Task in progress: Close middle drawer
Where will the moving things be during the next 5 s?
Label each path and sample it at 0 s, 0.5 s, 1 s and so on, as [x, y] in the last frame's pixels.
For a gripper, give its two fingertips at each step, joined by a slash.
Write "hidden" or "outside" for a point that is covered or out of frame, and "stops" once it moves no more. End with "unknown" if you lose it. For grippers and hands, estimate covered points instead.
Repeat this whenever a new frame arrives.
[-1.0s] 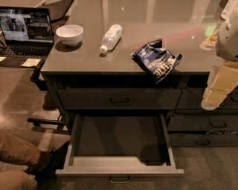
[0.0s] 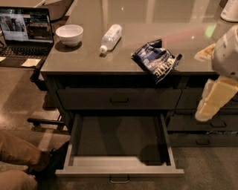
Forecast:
robot gripper: [195, 57]/[200, 118] [178, 85]/[181, 142] [161, 113]/[161, 167] [149, 131]/[148, 183] [148, 132]/[147, 183] [145, 145]/[146, 186] [144, 164]/[144, 185] [144, 181]/[144, 185] [144, 186]/[144, 188] [141, 183]/[141, 185] [138, 177]/[138, 180]

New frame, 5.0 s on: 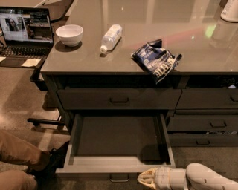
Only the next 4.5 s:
gray drawer with metal handle: [119, 147] [119, 142] [119, 135] [119, 128] [119, 125] [119, 125] [119, 125] [119, 124] [119, 122] [119, 122]
robot gripper: [138, 177]/[138, 180] [138, 166]/[135, 184] [138, 149]/[133, 187] [135, 141]/[129, 178] [133, 135]/[126, 171] [135, 137]/[129, 157] [136, 137]/[135, 141] [139, 132]/[136, 140] [143, 123]/[133, 145] [144, 122]/[132, 149]

